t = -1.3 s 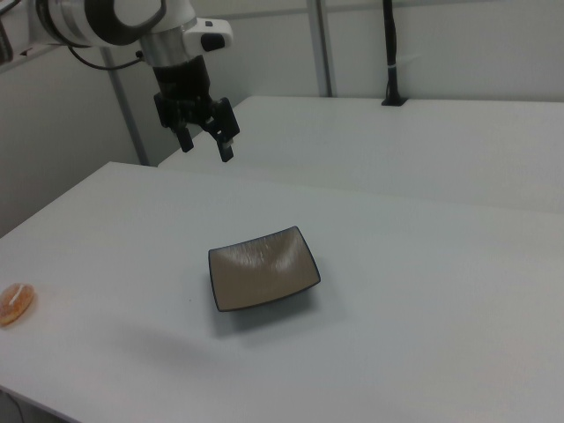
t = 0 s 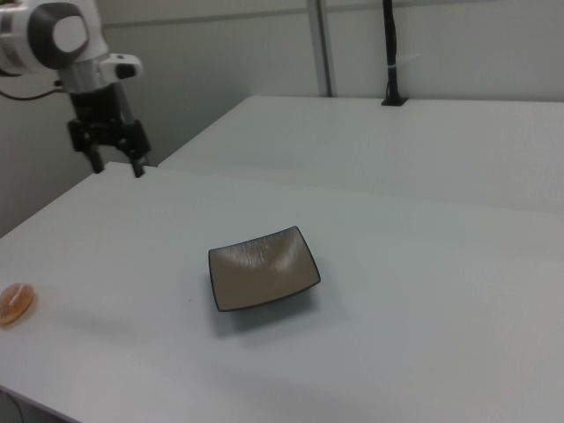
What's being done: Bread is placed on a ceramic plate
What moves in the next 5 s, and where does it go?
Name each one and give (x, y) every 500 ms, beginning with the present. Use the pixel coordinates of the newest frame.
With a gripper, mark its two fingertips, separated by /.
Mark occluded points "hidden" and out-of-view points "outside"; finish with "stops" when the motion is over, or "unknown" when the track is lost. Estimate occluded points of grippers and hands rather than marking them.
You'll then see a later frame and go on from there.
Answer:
golden bread roll: (15, 304) (15, 304) (15, 304) (15, 304) (13, 304) (11, 305) (30, 285) (56, 260) (106, 241) (181, 229) (222, 238)
gripper: (142, 176)/(104, 173) (83, 206)/(45, 205) (38, 224)/outside (15, 262)/outside (24, 283)/outside (22, 297)/outside (17, 298)/(2, 300) (41, 258)/(27, 259) (120, 230)/(107, 230) (195, 219)/(182, 219) (233, 231)/(219, 231)

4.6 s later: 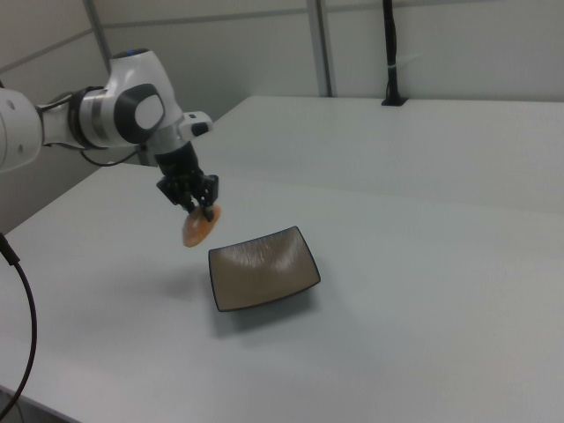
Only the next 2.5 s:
golden bread roll: (201, 226) (229, 243) (257, 260) (271, 268) (273, 268) (276, 268)
gripper: (210, 220)/(196, 220) (239, 236)/(226, 236) (256, 252)/(231, 251) (259, 244)/(225, 243) (239, 217)/(208, 209) (243, 185)/(211, 171)

